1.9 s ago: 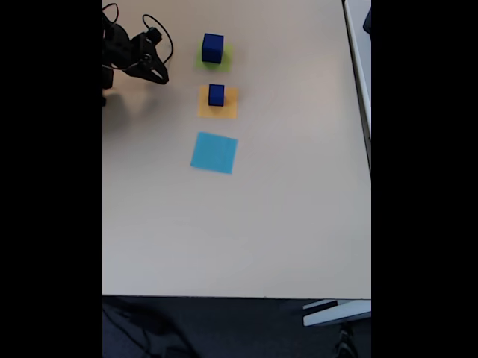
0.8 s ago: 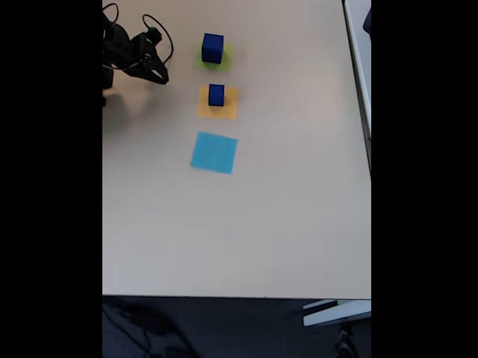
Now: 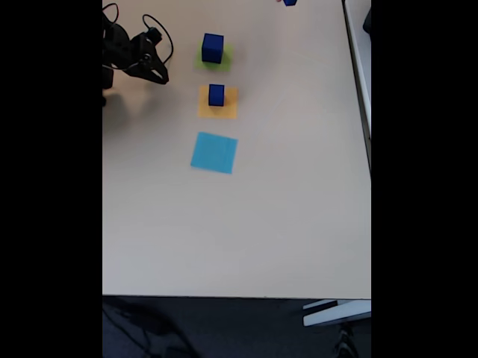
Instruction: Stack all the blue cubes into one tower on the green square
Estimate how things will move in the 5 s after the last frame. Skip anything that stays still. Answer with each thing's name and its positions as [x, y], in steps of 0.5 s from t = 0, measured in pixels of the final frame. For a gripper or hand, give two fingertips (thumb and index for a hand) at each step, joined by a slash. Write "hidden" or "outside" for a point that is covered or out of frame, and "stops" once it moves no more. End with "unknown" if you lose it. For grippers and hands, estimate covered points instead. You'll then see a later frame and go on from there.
small blue cube: [290, 1] [233, 123] [213, 151] stops
human hand: outside [241, 122]/[233, 122] [221, 150]/[213, 151] [222, 145]/[211, 150] [208, 128]/[196, 135] [208, 135]/[197, 136] [211, 136]/[202, 141] [218, 120]/[211, 133] outside outside outside

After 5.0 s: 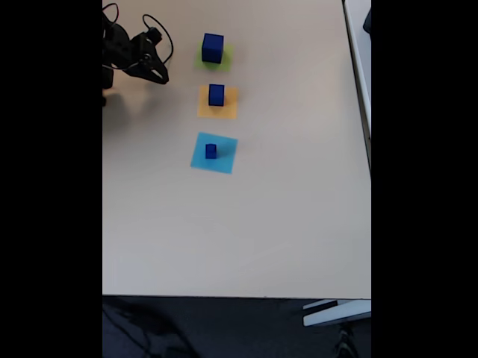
gripper: [165, 84]/[165, 84] [165, 84]/[165, 84] [165, 84]/[165, 84] [166, 83]/[166, 83] [174, 82]/[174, 82] [178, 79]/[178, 79] [185, 72]/[185, 72] [186, 70]/[186, 70] [190, 59]/[190, 59] [195, 53]/[195, 53] [201, 52]/[201, 52]

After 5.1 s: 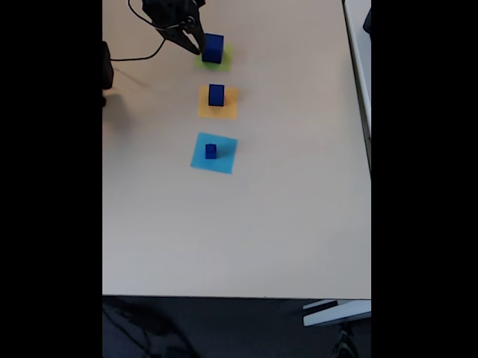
gripper: [202, 53]/[202, 53] [204, 63]/[204, 63] [202, 79]/[202, 79] [199, 92]/[199, 92] [203, 96]/[203, 96] [204, 95]/[204, 95] [209, 98]/[209, 98] [210, 100]/[211, 100] [208, 95]/[213, 99] [204, 82]/[211, 95] [213, 68]/[220, 83]

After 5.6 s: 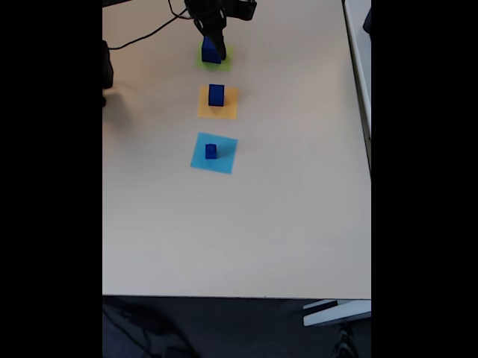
medium blue cube: [217, 95] [217, 95] [217, 95] [216, 96] [216, 97] [216, 98] [215, 72] [212, 38] [213, 36] [214, 34] [214, 32]
gripper: [217, 45]/[224, 59] [215, 62]/[221, 80] [218, 74]/[223, 93] [213, 82]/[217, 101] [215, 92]/[219, 110] [217, 93]/[219, 103] [213, 78]/[215, 88] [214, 37]/[215, 47] [214, 35]/[211, 45] [219, 31]/[217, 41] [217, 29]/[216, 38]

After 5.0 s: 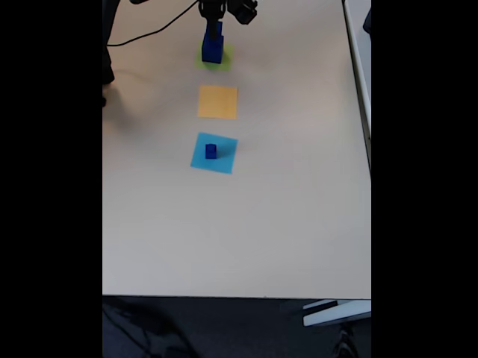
gripper: [217, 29]/[216, 38] [218, 30]/[216, 39] [218, 30]/[216, 39] [218, 30]/[216, 39] [217, 31]/[215, 40] [217, 32]/[215, 42] [220, 32]/[218, 45] [230, 31]/[232, 51] [254, 32]/[266, 49] [248, 69]/[258, 83] [233, 100]/[239, 113]

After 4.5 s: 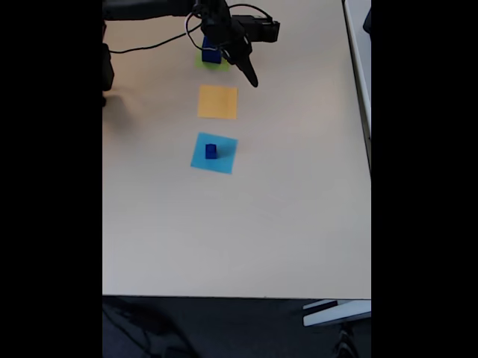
gripper: [246, 72]/[256, 86] [232, 102]/[238, 115] [225, 124]/[230, 137] [218, 133]/[222, 144] [215, 135]/[219, 148] [212, 139]/[215, 150] [211, 140]/[213, 150] [212, 141]/[214, 151] [212, 142]/[213, 146] [214, 143]/[214, 145] [212, 133]/[213, 135]

